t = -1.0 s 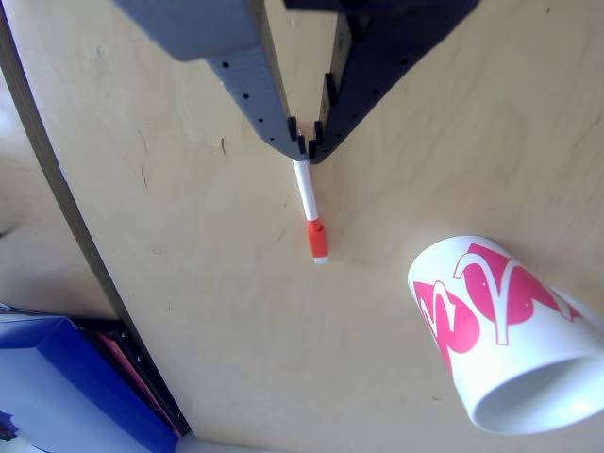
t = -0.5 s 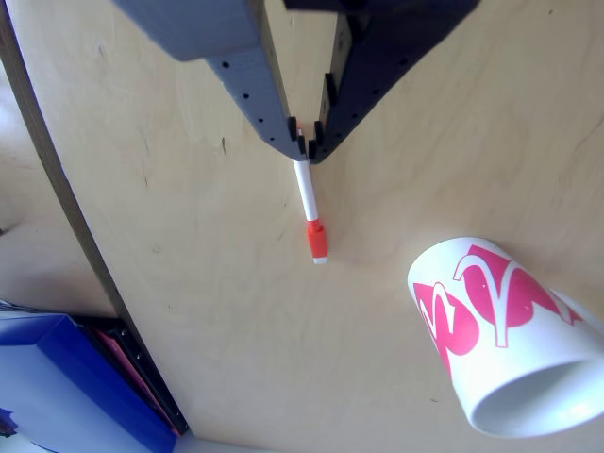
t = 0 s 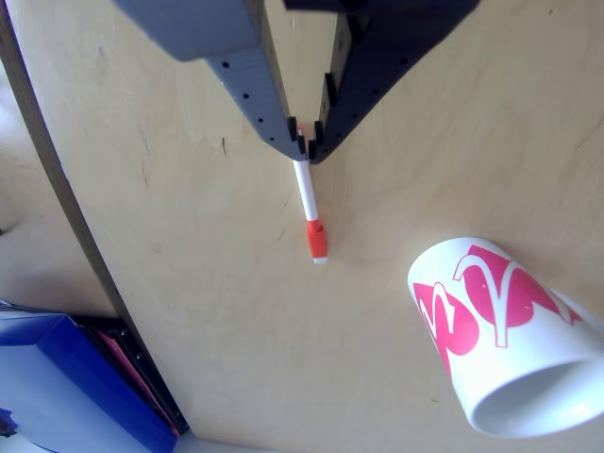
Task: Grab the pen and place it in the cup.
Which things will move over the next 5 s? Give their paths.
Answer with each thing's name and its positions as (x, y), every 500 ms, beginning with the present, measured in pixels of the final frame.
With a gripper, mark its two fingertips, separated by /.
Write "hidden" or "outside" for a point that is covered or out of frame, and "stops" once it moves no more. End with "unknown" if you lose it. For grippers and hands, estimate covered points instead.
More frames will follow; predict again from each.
white pen with red cap: (310, 193) (310, 193) (310, 193) (309, 194) (308, 194) (282, 200) (257, 210) (258, 195) (251, 203) (259, 205) (273, 204)
grey and black gripper: (304, 160)/(312, 163) (304, 160)/(312, 163) (304, 160)/(312, 163) (238, 165)/(312, 163) (178, 159)/(312, 163) (175, 159)/(312, 163) (175, 159)/(312, 163) (176, 159)/(312, 163) (176, 160)/(312, 163) (187, 160)/(312, 163) (261, 165)/(312, 163)

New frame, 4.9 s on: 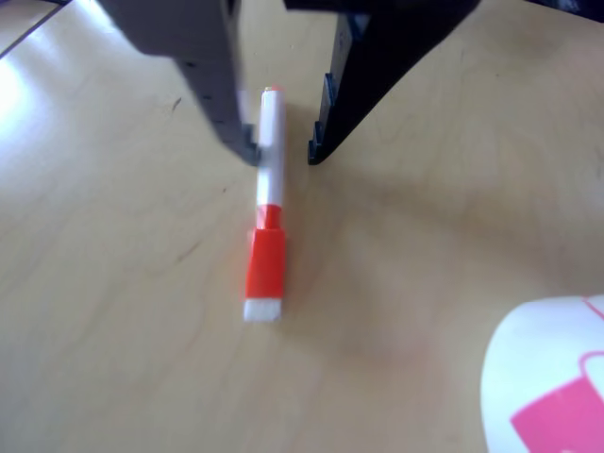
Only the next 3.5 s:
white pen with red cap: (269, 204) (301, 203) (301, 203) (301, 203) (301, 203) (301, 203) (301, 203) (297, 142)
grey and black gripper: (257, 165)/(312, 163) (287, 163)/(312, 163) (287, 163)/(312, 163) (287, 163)/(312, 163) (287, 163)/(312, 163) (287, 163)/(312, 163) (287, 163)/(312, 163) (224, 165)/(312, 163)

